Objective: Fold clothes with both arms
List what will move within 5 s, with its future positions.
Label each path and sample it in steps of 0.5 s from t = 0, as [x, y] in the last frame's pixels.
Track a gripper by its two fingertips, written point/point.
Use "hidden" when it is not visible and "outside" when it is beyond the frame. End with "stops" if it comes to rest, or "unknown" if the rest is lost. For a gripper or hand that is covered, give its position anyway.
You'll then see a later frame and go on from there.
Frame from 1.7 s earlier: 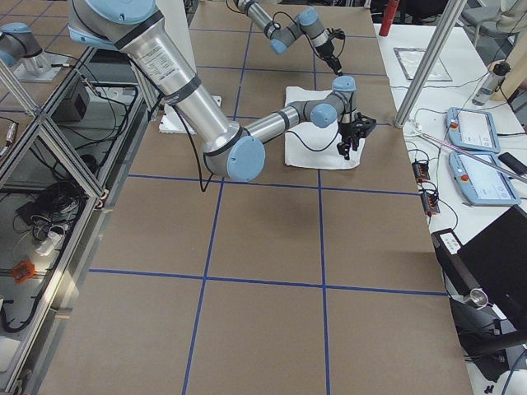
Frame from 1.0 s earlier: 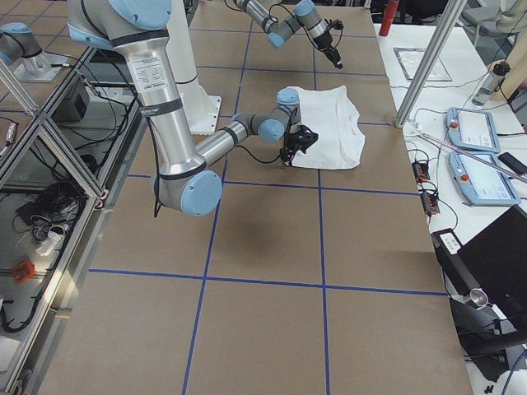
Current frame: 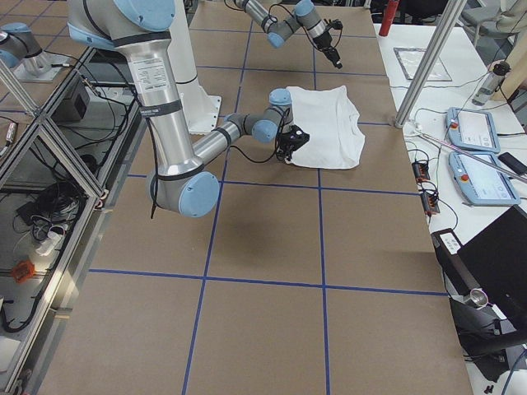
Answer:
white cloth garment: [323, 128] [300, 130] [281, 132] [267, 134] [252, 135] [248, 135] [252, 135] [256, 134] [269, 130] [283, 124] [298, 119]
robot's left gripper: [337, 67]/[340, 69] [336, 66]/[339, 67] [320, 65]/[324, 66] [301, 66]/[305, 68] [277, 75]/[282, 79] [264, 88]/[270, 94] [263, 94]/[267, 100] [273, 96]/[273, 96] [309, 87]/[309, 87] [344, 88]/[344, 89] [341, 82]/[344, 85]
robot's right gripper: [289, 160]/[289, 161] [268, 142]/[268, 142] [214, 123]/[214, 123] [184, 126]/[180, 129] [214, 120]/[199, 129] [271, 117]/[256, 128] [288, 118]/[275, 131] [290, 120]/[276, 133] [291, 121]/[277, 134] [291, 119]/[278, 132] [279, 110]/[267, 123]

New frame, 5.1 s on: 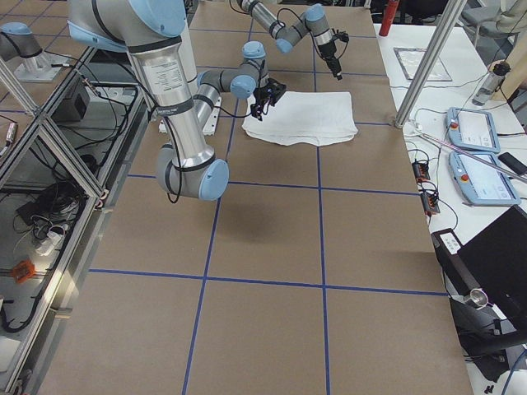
robot's left gripper: [337, 79]/[341, 82] [327, 69]/[330, 71] [323, 65]/[326, 66] stops
robot's right gripper: [274, 108]/[262, 121] [263, 107]/[258, 121] [258, 115]/[260, 128] [253, 124]/[258, 134] [253, 133]/[259, 143] [252, 135]/[257, 145] [255, 121]/[249, 133] [259, 120]/[245, 130] [258, 122]/[244, 130] [255, 124]/[243, 132] [256, 126]/[241, 135]

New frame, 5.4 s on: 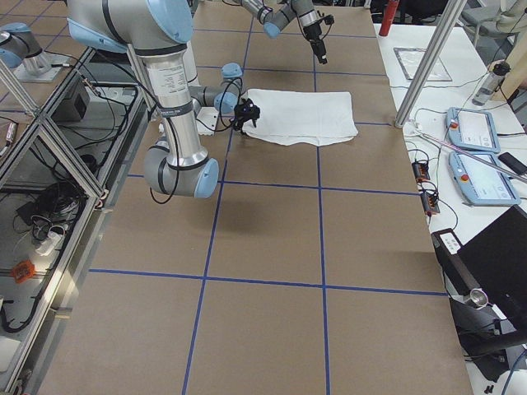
white cloth garment: [301, 118] [301, 118] [301, 118] [299, 120] [299, 120] [298, 121] [298, 121] [296, 121] [293, 120] stops
robot's left gripper: [322, 64]/[325, 65] [321, 63]/[324, 64] [320, 64]/[323, 64] [302, 74]/[306, 74] [264, 86]/[269, 88] [243, 95]/[249, 98] [238, 98]/[243, 101] [241, 100]/[242, 100] [239, 96]/[239, 96] [231, 82]/[231, 82] [250, 74]/[250, 74]
robot's right gripper: [255, 127]/[243, 134] [250, 130]/[248, 131] [250, 129]/[249, 130] [248, 132]/[247, 133] [247, 132]/[246, 132] [246, 132]/[245, 133] [246, 132]/[245, 132] [246, 132]/[245, 133] [241, 130]/[240, 131] [230, 121]/[229, 121] [250, 114]/[249, 115]

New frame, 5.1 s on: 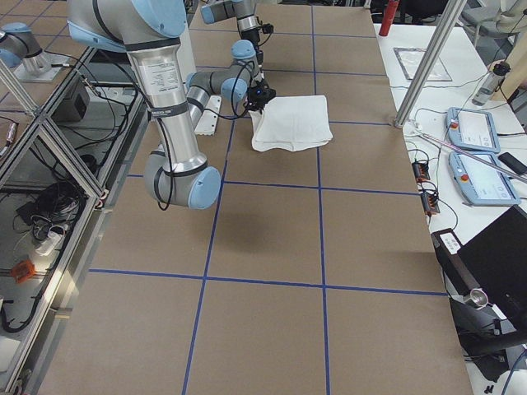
white cloth garment: [291, 122] [296, 121] [299, 120] stops
robot's left gripper: [258, 74]/[258, 74] [284, 77]/[285, 77] [306, 85]/[306, 85] [324, 81]/[326, 82] [330, 73]/[333, 76] [324, 61]/[324, 65] [317, 32]/[313, 36] outside/[310, 7] outside outside outside
robot's right gripper: [259, 113]/[258, 114] [292, 115]/[291, 116] [311, 120]/[310, 121] [328, 124]/[324, 128] [347, 128]/[337, 141] [342, 159]/[335, 175] [330, 197]/[328, 220] [319, 225]/[320, 252] [303, 235]/[304, 263] stops

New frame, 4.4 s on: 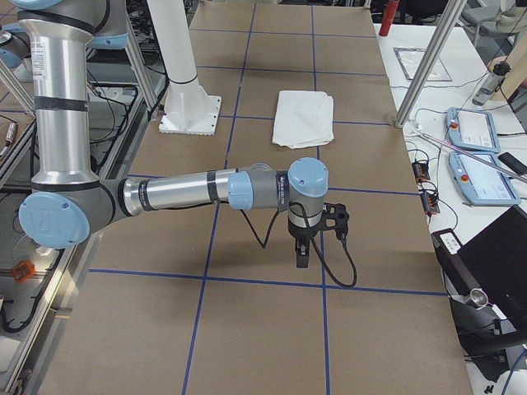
robot's right gripper: [301, 235]/[301, 264] [300, 235]/[301, 264] [300, 230]/[302, 258] [301, 228]/[304, 256] [296, 227]/[300, 254] [288, 223]/[291, 250] [283, 225]/[286, 252] [285, 225]/[289, 252] [287, 225]/[292, 250] [286, 224]/[291, 250] [283, 222]/[288, 247]

